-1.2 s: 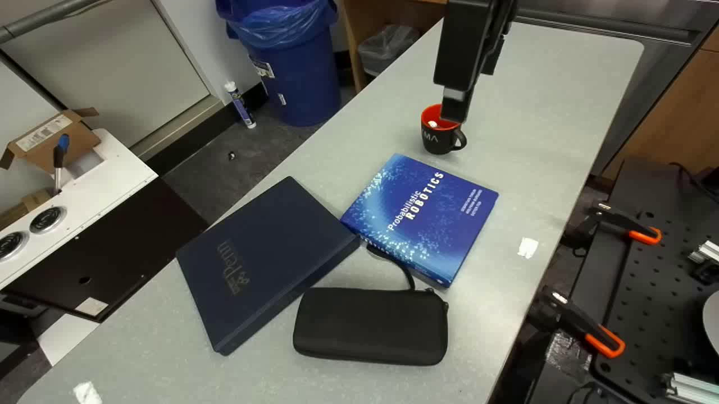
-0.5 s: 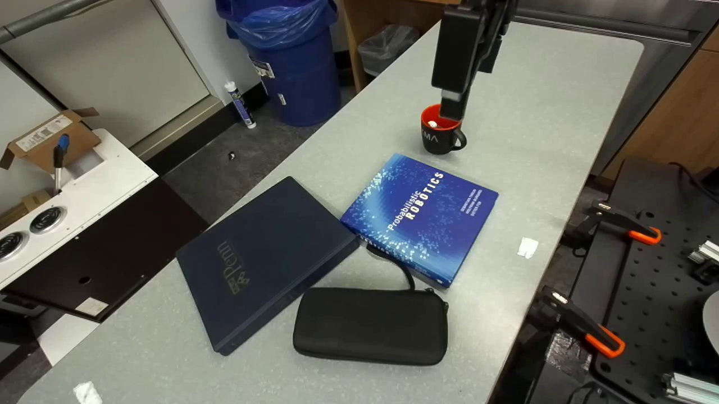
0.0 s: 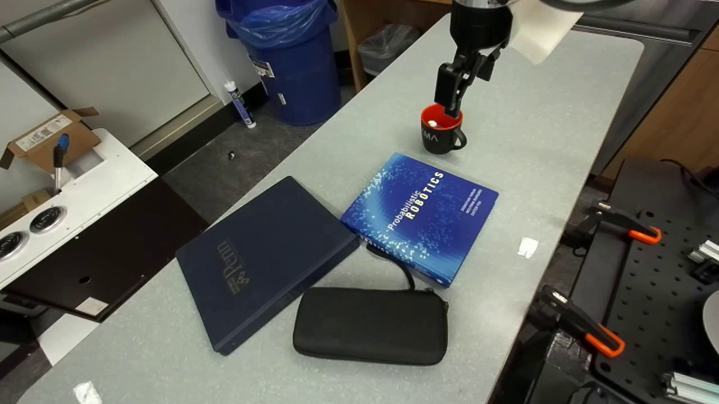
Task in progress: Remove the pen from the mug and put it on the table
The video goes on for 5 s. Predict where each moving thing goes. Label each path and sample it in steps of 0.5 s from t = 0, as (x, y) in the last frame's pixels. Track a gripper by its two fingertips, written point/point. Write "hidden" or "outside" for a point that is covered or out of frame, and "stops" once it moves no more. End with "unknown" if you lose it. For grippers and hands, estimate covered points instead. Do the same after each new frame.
gray pen with white tip: (436, 132) (436, 132) (436, 132) (436, 132) (435, 131) (434, 129) (434, 123) (429, 104) (405, 87) (383, 103) (380, 122)
black robot gripper: (451, 116)/(460, 105) (442, 120)/(451, 110) (434, 124)/(443, 115) (428, 127)/(436, 119) (428, 125)/(434, 119) (427, 124)/(433, 119) (428, 119)/(432, 114) (427, 100)/(432, 96) (408, 85)/(414, 80) (380, 101)/(386, 98) (374, 116)/(380, 113)

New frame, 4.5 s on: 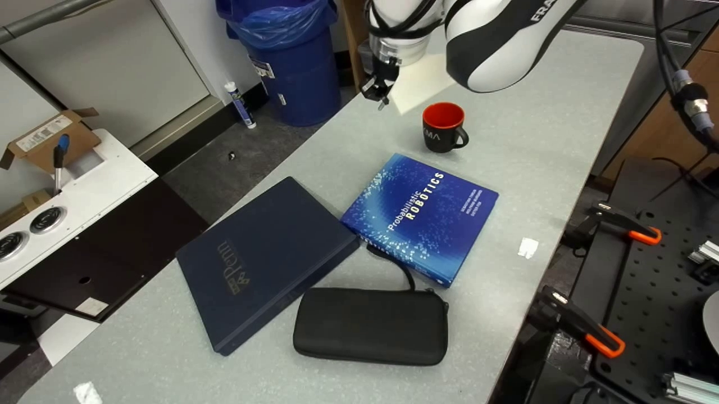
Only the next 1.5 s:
gray pen with white tip: (383, 102) (380, 121) (377, 139) (375, 151)
black robot gripper: (381, 100)/(386, 97) (375, 115)/(381, 112) (368, 130)/(375, 128) (364, 140)/(371, 138)

